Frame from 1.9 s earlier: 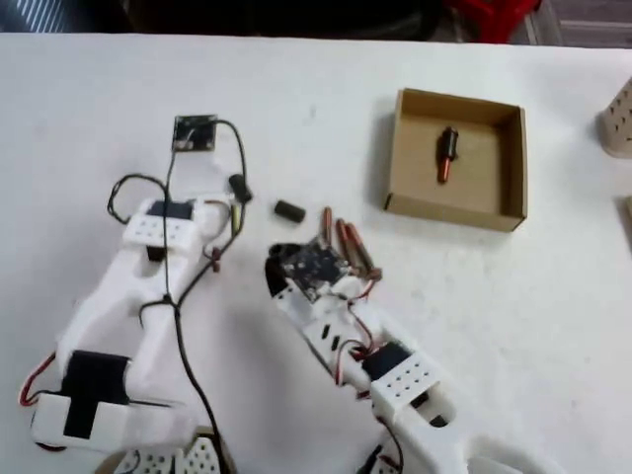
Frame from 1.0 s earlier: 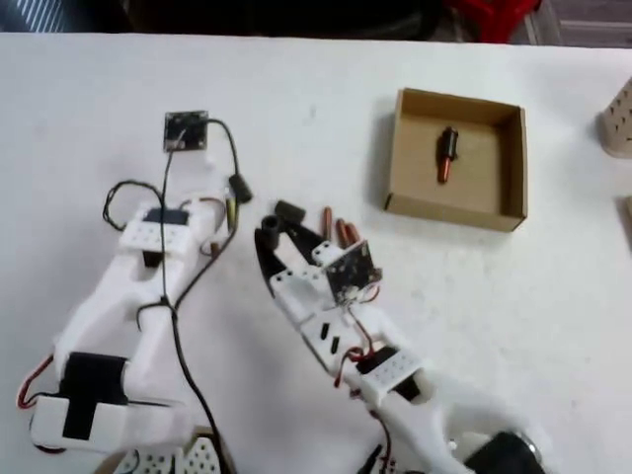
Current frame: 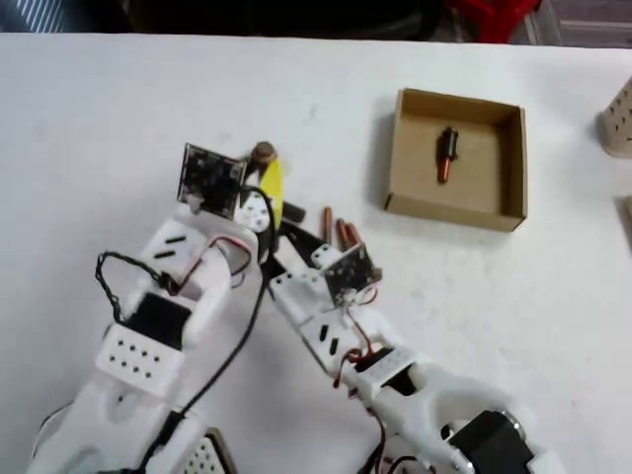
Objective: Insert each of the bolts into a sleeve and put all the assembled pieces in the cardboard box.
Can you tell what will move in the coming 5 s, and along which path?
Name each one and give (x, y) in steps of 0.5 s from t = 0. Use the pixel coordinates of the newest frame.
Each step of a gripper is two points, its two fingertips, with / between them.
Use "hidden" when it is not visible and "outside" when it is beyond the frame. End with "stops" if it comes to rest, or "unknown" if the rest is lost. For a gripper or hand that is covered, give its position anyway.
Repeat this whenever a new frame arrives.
copper bolt: (262, 170) (272, 194) (276, 189) (275, 194) (273, 201) hidden hidden hidden (347, 217) (428, 199) (450, 173)
black sleeve: (269, 235) hidden hidden hidden hidden hidden hidden hidden (346, 219) (428, 197) (451, 168)
left gripper: (256, 158)/(273, 160) (266, 183)/(285, 188) (270, 177)/(289, 181) (269, 182)/(289, 186) (267, 191)/(286, 195) (257, 190)/(290, 199) (248, 188)/(294, 204) (230, 189)/(279, 206) (189, 201)/(203, 201) (185, 224)/(198, 225) (179, 235)/(192, 237)
right gripper: (258, 234)/(278, 223) (258, 234)/(278, 223) (258, 234)/(278, 223) (258, 233)/(279, 222) (259, 232)/(279, 221) (260, 232)/(281, 221) (262, 231)/(282, 221) (273, 229)/(294, 219) (335, 217)/(357, 212) (417, 196)/(439, 196) (441, 166)/(461, 169)

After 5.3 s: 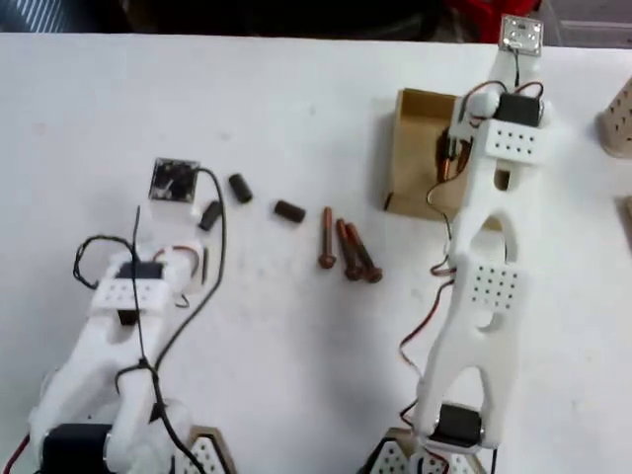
left gripper: (176, 242)/(189, 244) (175, 241)/(187, 243) (170, 239)/(183, 240) (160, 238)/(173, 238) (153, 239)/(166, 239) (152, 239)/(165, 239) (152, 239)/(165, 239) (151, 237)/(164, 237) (166, 238)/(179, 240) (214, 248)/(227, 251) (270, 252)/(285, 259)
right gripper: (455, 148)/(474, 152) (458, 150)/(484, 156) (442, 155)/(472, 159) (373, 176)/(402, 171) (289, 211)/(315, 195) (280, 217)/(300, 201) (287, 213)/(299, 198) (304, 189)/(317, 176) (335, 193)/(350, 182) (387, 232)/(403, 223) (416, 254)/(434, 247)

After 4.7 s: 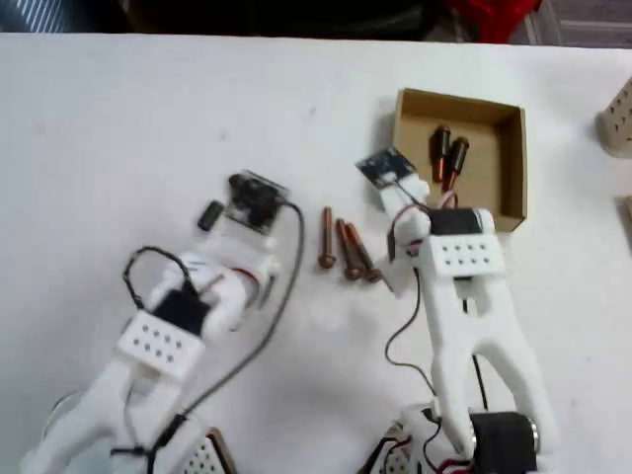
copper bolt: (327, 239) hidden hidden hidden (297, 240) (297, 241) hidden hidden (335, 247) stops
left gripper: (240, 253)/(253, 258) (290, 251)/(306, 259) (313, 248)/(329, 255) (317, 242)/(332, 246) (288, 238)/(301, 242) (285, 237)/(299, 240) (314, 240)/(328, 246) (316, 238)/(331, 248) (308, 239)/(336, 250) (309, 237)/(336, 251) (309, 235)/(344, 249)
right gripper: (411, 252)/(428, 244) (420, 256)/(437, 249) (424, 257)/(442, 250) (425, 257)/(442, 250) (425, 257)/(442, 250) (428, 258)/(446, 251) (441, 264)/(459, 258) stops

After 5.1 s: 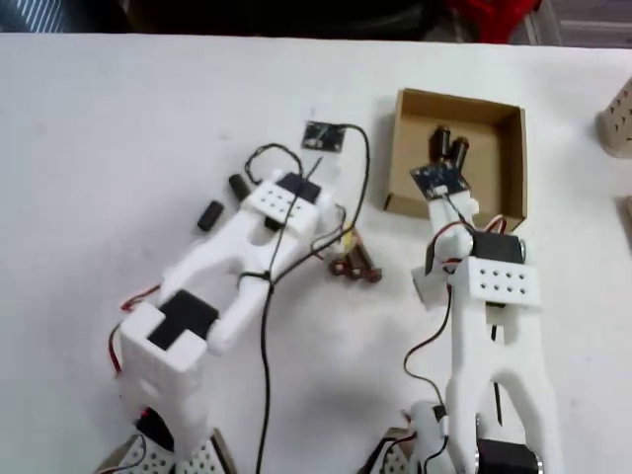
copper bolt: (337, 246) (325, 248) hidden (301, 262) (301, 262) hidden hidden (297, 262) (297, 261) (299, 252) (307, 239)
left gripper: (309, 235)/(347, 249) (318, 240)/(334, 248) (301, 246)/(310, 262) (296, 250)/(299, 274) (291, 250)/(305, 273) (294, 269)/(316, 288) (295, 265)/(316, 279) (276, 257)/(293, 267) (266, 255)/(277, 271) (267, 238)/(273, 254) (279, 215)/(286, 226)

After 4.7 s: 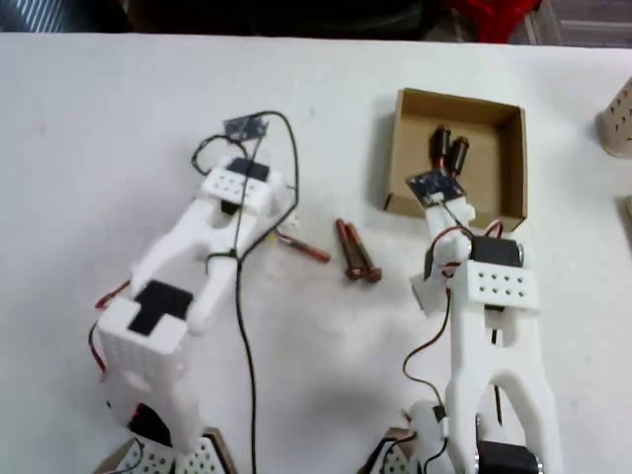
copper bolt: (300, 246) (311, 234) (310, 235) (307, 239) (282, 230) (258, 221) (244, 216) (233, 211) (229, 204) (256, 185) (281, 173)
black sleeve: hidden hidden hidden hidden hidden (374, 267) (354, 251) (328, 231) (308, 217) (306, 225) (305, 231)
left gripper: (269, 226)/(273, 239) (287, 208)/(295, 218) (290, 215)/(301, 221) (289, 228)/(304, 231) (270, 217)/(284, 219) (250, 207)/(264, 208) (237, 201)/(251, 202) (226, 198)/(241, 199) (222, 191)/(238, 192) (247, 172)/(265, 176) (272, 160)/(292, 166)
right gripper: (442, 269)/(460, 263) (442, 269)/(460, 263) (442, 269)/(460, 263) (442, 269)/(460, 263) (407, 269)/(426, 262) (372, 270)/(392, 262) (343, 253)/(364, 245) (316, 232)/(339, 223) (294, 216)/(318, 208) (294, 224)/(317, 216) (293, 231)/(316, 223)

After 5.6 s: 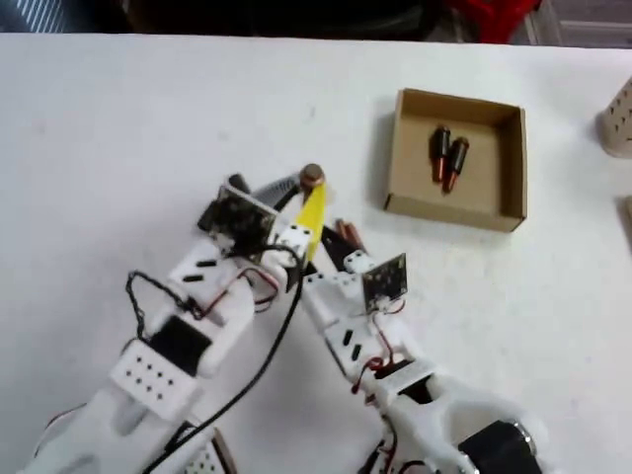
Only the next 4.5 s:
copper bolt: (310, 190) (313, 189) (313, 189) (314, 194) (314, 203) (314, 225) (330, 218) (376, 202) (441, 173) (487, 141)
black sleeve: hidden hidden hidden hidden (309, 228) (313, 230) (328, 224) (375, 205) (441, 173) (487, 137)
left gripper: (301, 178)/(322, 185) (305, 177)/(326, 182) (305, 177)/(326, 182) (306, 181)/(334, 188) (305, 187)/(341, 197) (293, 193)/(340, 213) (267, 184)/(309, 197) (233, 193)/(245, 194) (194, 221)/(207, 223) (192, 235)/(205, 237)
right gripper: (293, 231)/(316, 223) (293, 231)/(316, 223) (293, 231)/(316, 223) (295, 231)/(318, 223) (297, 230)/(320, 222) (301, 229)/(324, 221) (317, 223)/(339, 216) (362, 204)/(386, 201) (428, 172)/(451, 174) (477, 136)/(498, 140)

